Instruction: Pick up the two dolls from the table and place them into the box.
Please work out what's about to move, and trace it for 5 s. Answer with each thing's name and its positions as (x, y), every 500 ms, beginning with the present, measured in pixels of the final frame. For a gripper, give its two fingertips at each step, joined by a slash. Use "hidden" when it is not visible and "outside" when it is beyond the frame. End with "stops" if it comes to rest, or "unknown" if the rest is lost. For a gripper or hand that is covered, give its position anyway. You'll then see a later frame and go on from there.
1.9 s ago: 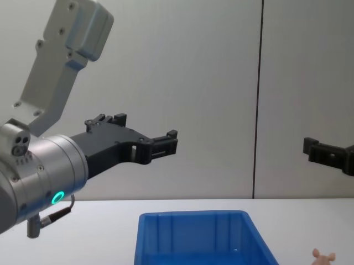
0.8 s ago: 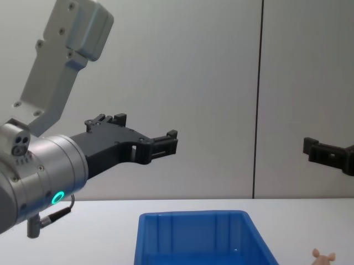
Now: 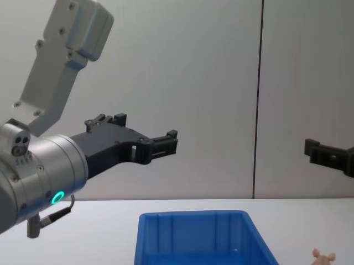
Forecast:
right gripper: (309, 150)/(353, 137) outside outside outside outside outside (342, 264)/(353, 259) outside outside outside (353, 230)/(353, 226)

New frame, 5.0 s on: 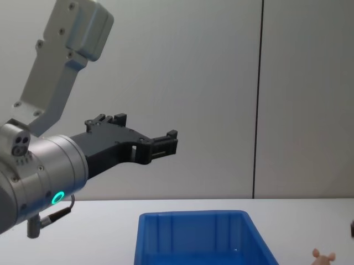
brown lion figurine: hidden (342, 174) (294, 158) (227, 225) (182, 259) (172, 261) stops
right gripper: (353, 230)/(353, 226) (328, 179)/(351, 176) (280, 163)/(306, 160) (218, 185)/(247, 179) (161, 211)/(201, 200) (164, 206)/(210, 194) (233, 180)/(280, 170) (315, 171)/(353, 161) outside (348, 215)/(353, 205) (324, 240)/(353, 229)

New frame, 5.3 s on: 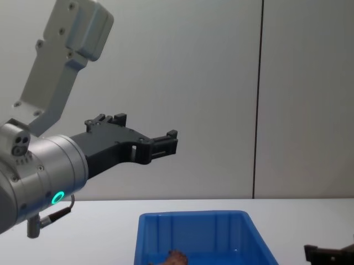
pink pig figurine: hidden (323, 260) (323, 260) (323, 260) (323, 260) (323, 260) (322, 259) (314, 256) (303, 237) (264, 206) (225, 174)
right gripper: (309, 255)/(353, 243) (291, 264)/(341, 257) (292, 264)/(342, 262) (300, 264)/(350, 264) outside outside outside outside (298, 249)/(323, 245) (259, 216)/(285, 211) (221, 182)/(247, 178)

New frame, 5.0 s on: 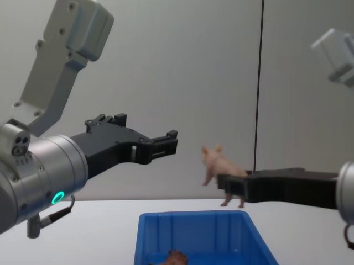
left gripper: (122, 123)/(173, 141) (122, 123)/(173, 141) (122, 123)/(173, 141) (122, 123)/(173, 142) (121, 124)/(173, 142) (90, 147)/(143, 162) (54, 191)/(106, 203) (67, 221)/(113, 236) (77, 248)/(117, 262) (68, 264)/(108, 264) (63, 264)/(102, 264)
right gripper: (221, 182)/(247, 178) (198, 195)/(227, 190) (180, 208)/(213, 202) (203, 185)/(241, 179) (257, 155)/(302, 150) (332, 142)/(353, 136) outside outside outside outside outside

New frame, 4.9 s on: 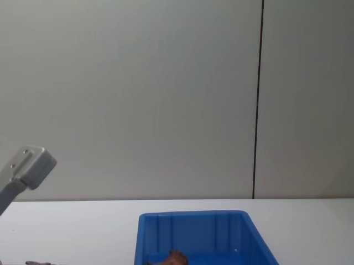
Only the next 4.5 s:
small blue toy: hidden hidden hidden hidden (87, 226) (111, 164) (150, 150) (192, 163) hidden hidden
left gripper: (63, 264)/(103, 264) (67, 264)/(98, 264) (70, 254)/(97, 255) (73, 239)/(98, 243) (77, 214)/(99, 218) (101, 152)/(119, 155) (143, 138)/(157, 139) (189, 150)/(199, 150) (217, 165)/(230, 166) (211, 150)/(221, 149)

